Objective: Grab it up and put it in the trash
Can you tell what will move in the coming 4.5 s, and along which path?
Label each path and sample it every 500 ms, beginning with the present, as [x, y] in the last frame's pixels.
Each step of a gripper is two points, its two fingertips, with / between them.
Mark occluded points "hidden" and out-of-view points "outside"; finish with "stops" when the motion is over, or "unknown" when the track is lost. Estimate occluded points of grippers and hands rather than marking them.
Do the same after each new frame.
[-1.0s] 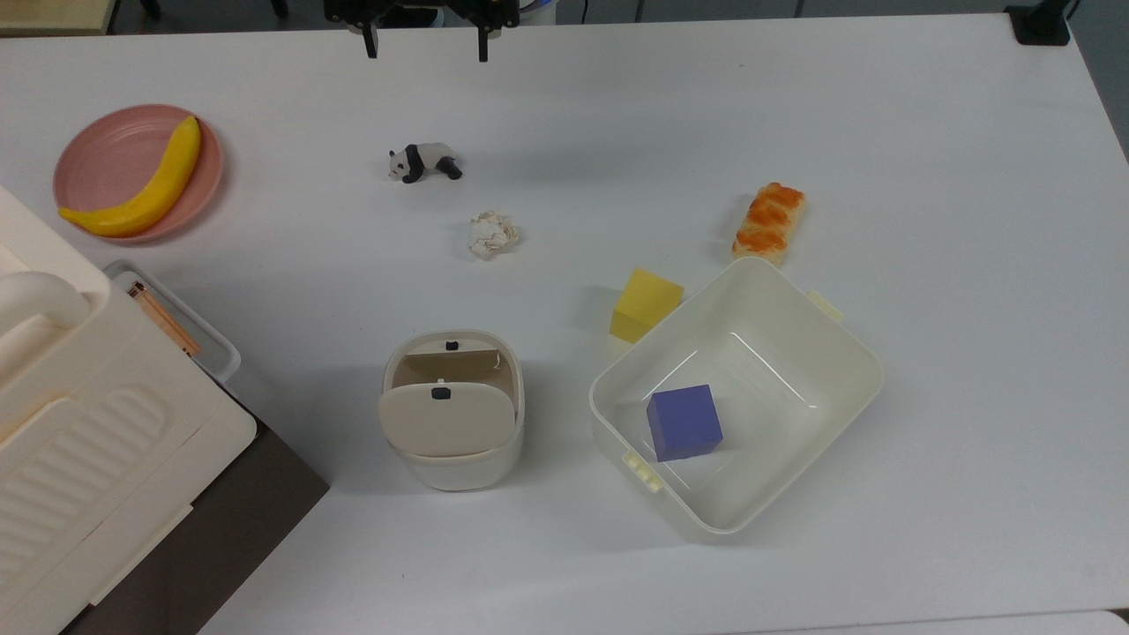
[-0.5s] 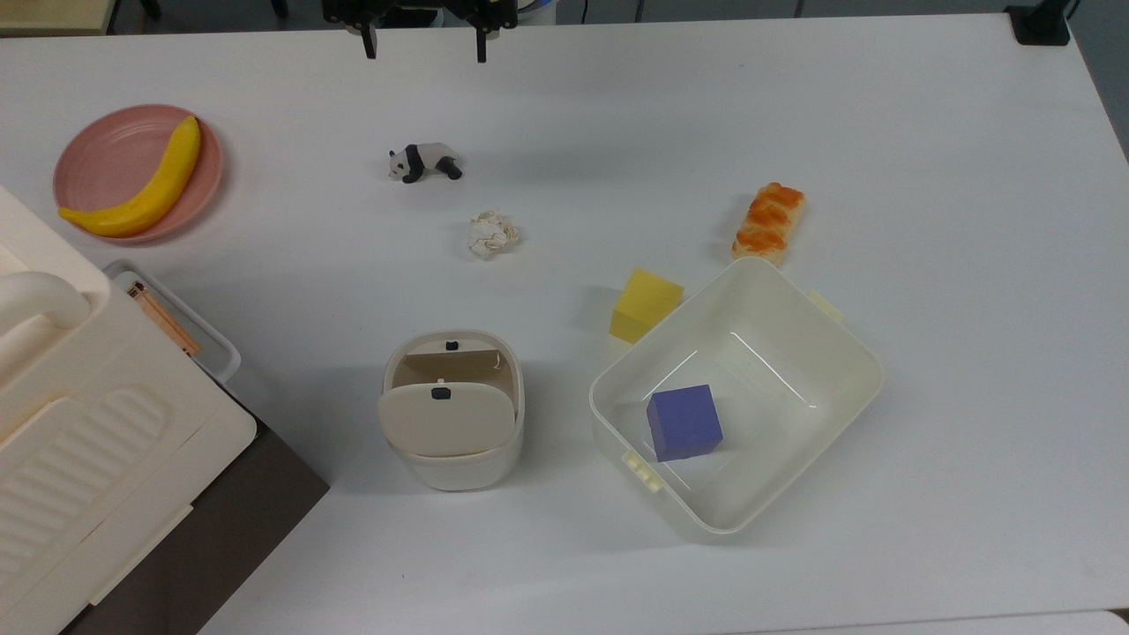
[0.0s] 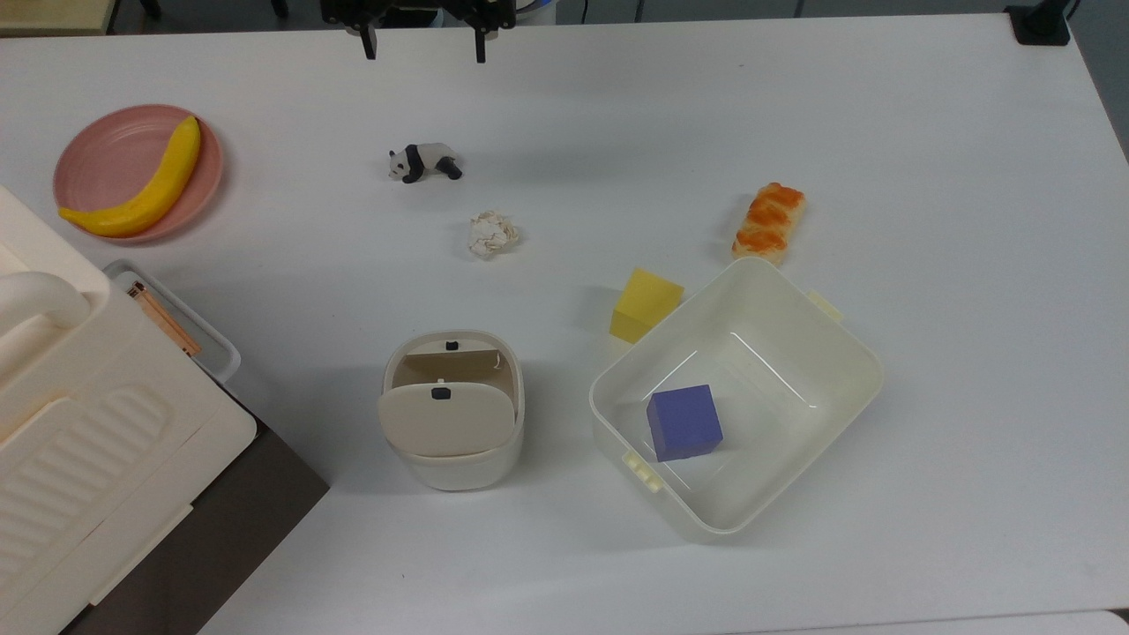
crumpled white paper ball: [492, 235] [492, 235] [492, 235] [492, 235] [492, 239] [492, 251] [481, 270] [468, 328] hidden hidden
gripper: [377, 52]/[477, 56] [392, 67]/[488, 66] [416, 137]/[502, 134] [438, 203]/[515, 199] [467, 239]/[535, 238] [492, 248]/[511, 248] [467, 276]/[495, 276] [441, 356]/[492, 356] [404, 356]/[506, 357] [414, 233]/[509, 236]

